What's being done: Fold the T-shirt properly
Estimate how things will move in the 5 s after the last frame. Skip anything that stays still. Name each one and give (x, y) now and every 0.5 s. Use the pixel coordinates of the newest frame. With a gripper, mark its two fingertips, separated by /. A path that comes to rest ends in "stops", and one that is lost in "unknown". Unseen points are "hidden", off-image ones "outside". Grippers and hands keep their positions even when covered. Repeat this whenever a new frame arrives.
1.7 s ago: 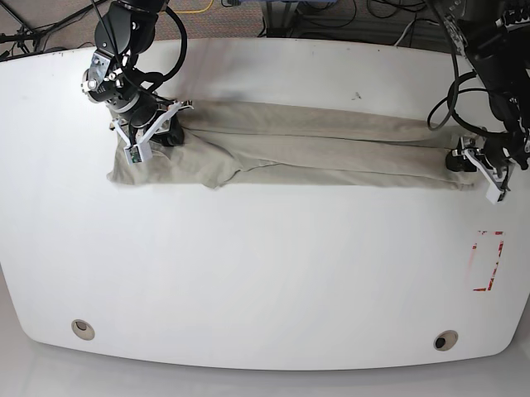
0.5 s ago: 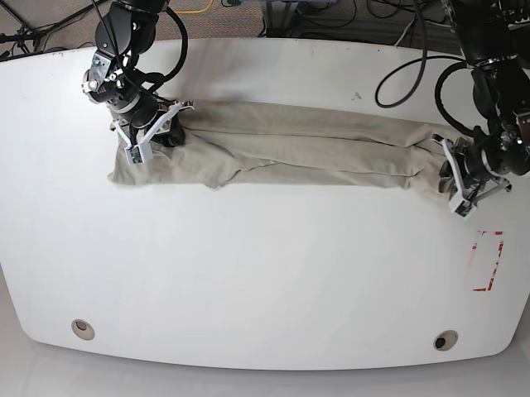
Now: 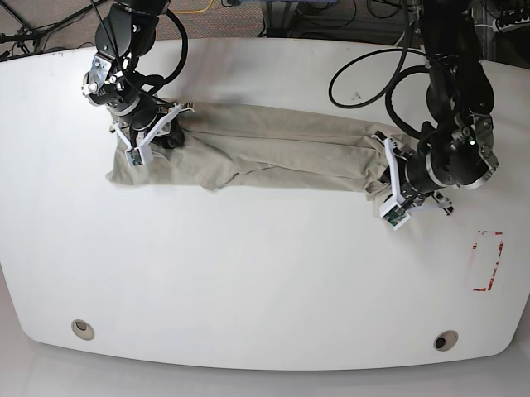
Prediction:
beige T-shirt: (262, 151) (256, 151) (250, 151) (246, 151) (245, 151) stops
robot's left gripper: (374, 194)/(372, 192) (331, 189)/(329, 187) (313, 185)/(311, 183) (287, 201)/(262, 168) (286, 221)/(260, 187) (362, 195)/(361, 194) (361, 166)/(360, 166) (358, 162)/(357, 161) (362, 159)/(361, 159) stops
robot's right gripper: (178, 148)/(173, 149) (178, 151)/(172, 152) (178, 151)/(172, 152) (178, 151)/(172, 152) (179, 154)/(173, 155) (175, 164)/(169, 165) (172, 176)/(166, 178) (152, 198)/(123, 200) (116, 187)/(80, 175) (118, 155)/(88, 140) (148, 155)/(117, 144)

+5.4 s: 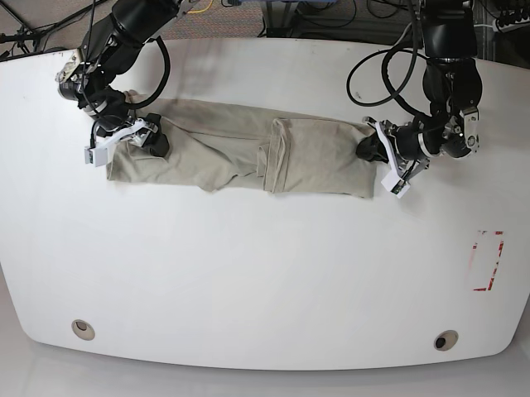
beige T-shirt: (241, 150) (244, 147) (229, 151) (236, 162) (248, 170) (257, 171) (262, 169) (265, 166) (270, 164) (295, 165) (295, 165)
robot's left gripper: (362, 158)/(361, 158) (360, 157)/(359, 157) (343, 151)/(343, 151) (324, 156)/(324, 156) (313, 156)/(313, 156) (313, 156)/(312, 155) (312, 156)/(312, 155) (312, 156)/(312, 156) (318, 164)/(303, 152) (368, 203)/(348, 185) (452, 245)/(426, 233)
robot's right gripper: (161, 153)/(143, 146) (158, 145)/(155, 144) (142, 161)/(137, 160) (180, 177)/(175, 177) (227, 194)/(223, 195) (252, 192)/(247, 193) (309, 187)/(277, 200) (309, 198)/(270, 212) (262, 196)/(238, 204) (235, 182)/(232, 183) (235, 173)/(232, 174)

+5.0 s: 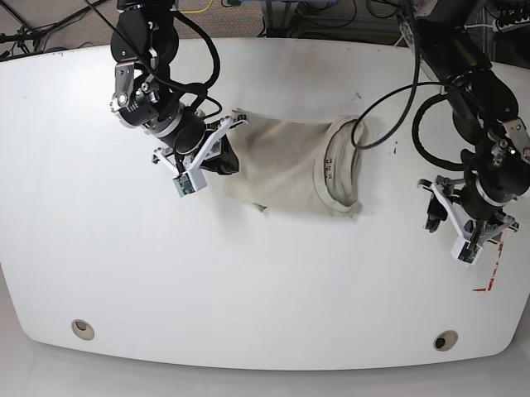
beige T-shirt: (295, 165) (295, 165) (296, 165) (297, 164) (299, 160) (304, 154) (316, 148) (324, 146) (322, 146) (320, 146) (325, 149)
robot's left gripper: (452, 245)/(426, 233) (370, 201)/(348, 186) (306, 147)/(303, 143) (310, 138)/(307, 135) (333, 147)/(330, 144) (348, 177)/(345, 174) (351, 205)/(348, 202) (353, 238)/(350, 235) (326, 240)/(316, 231) (323, 221)/(305, 218) (321, 184)/(282, 179)
robot's right gripper: (235, 173)/(232, 174) (245, 198)/(242, 200) (237, 206)/(234, 207) (260, 194)/(257, 195) (253, 185)/(251, 186) (250, 155)/(247, 156) (269, 134)/(266, 135) (272, 139)/(270, 140) (255, 164)/(252, 166) (217, 175)/(214, 177) (197, 177)/(194, 178)

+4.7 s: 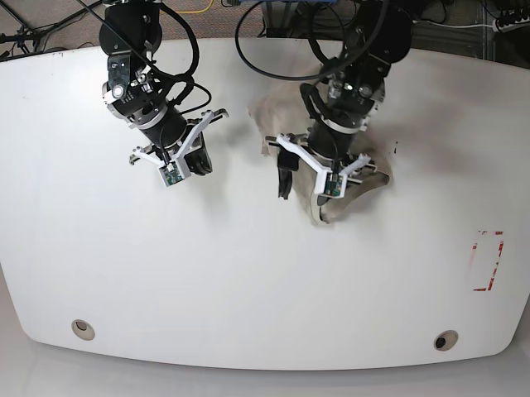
beige T-shirt: (320, 146) (328, 151) (332, 154) (356, 160) (406, 165) (456, 163) (488, 156) (502, 154) (503, 156) (504, 157) (507, 157)
robot's left gripper: (320, 209)/(288, 204) (312, 168)/(274, 163) (322, 156)/(286, 150) (353, 160)/(320, 145) (412, 166)/(384, 145) (474, 161)/(448, 143) (517, 151)/(492, 133) (528, 150)/(504, 131) outside/(521, 171) outside/(509, 177) (509, 171)/(483, 163)
robot's right gripper: (208, 174)/(205, 175) (198, 177)/(195, 178) stops

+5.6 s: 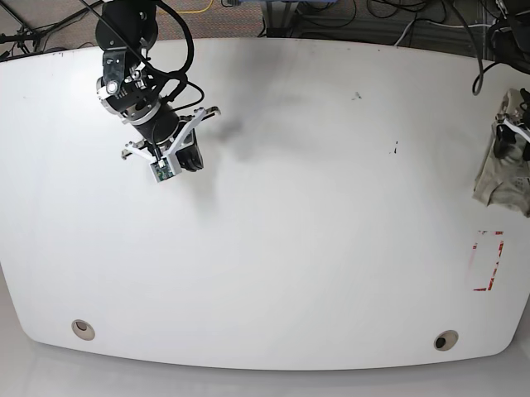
beige T-shirt: (511, 157) (518, 142) stops
robot's left gripper: (528, 159)/(503, 157) outside/(515, 152) outside/(502, 189) (468, 220)/(434, 205) (407, 185)/(371, 171) (391, 101)/(355, 88) (388, 37)/(361, 27) (389, 5)/outside outside outside (379, 8)/(360, 6)
robot's right gripper: (199, 170)/(196, 171) (199, 169)/(196, 170) (198, 170)/(196, 171) (187, 188)/(183, 189) (167, 160)/(164, 161) (173, 103)/(170, 103) (181, 49)/(178, 49) outside outside outside outside

